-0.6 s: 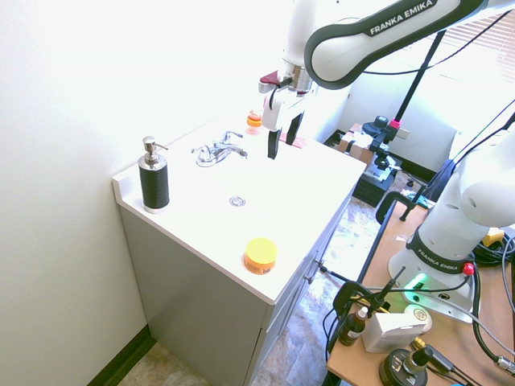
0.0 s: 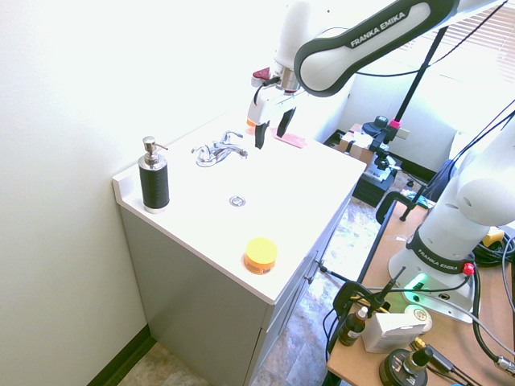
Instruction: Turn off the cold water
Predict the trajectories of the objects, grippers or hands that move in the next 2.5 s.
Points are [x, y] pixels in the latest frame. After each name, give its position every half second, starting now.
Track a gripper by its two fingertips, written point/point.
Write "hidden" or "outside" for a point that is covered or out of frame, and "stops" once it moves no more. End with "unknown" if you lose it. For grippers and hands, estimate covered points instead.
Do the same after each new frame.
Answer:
robot gripper: [259, 148]/[279, 137] [241, 136]/[263, 124] [241, 139]/[262, 127] [240, 136]/[261, 123] [239, 132]/[260, 119] [238, 128]/[259, 115]

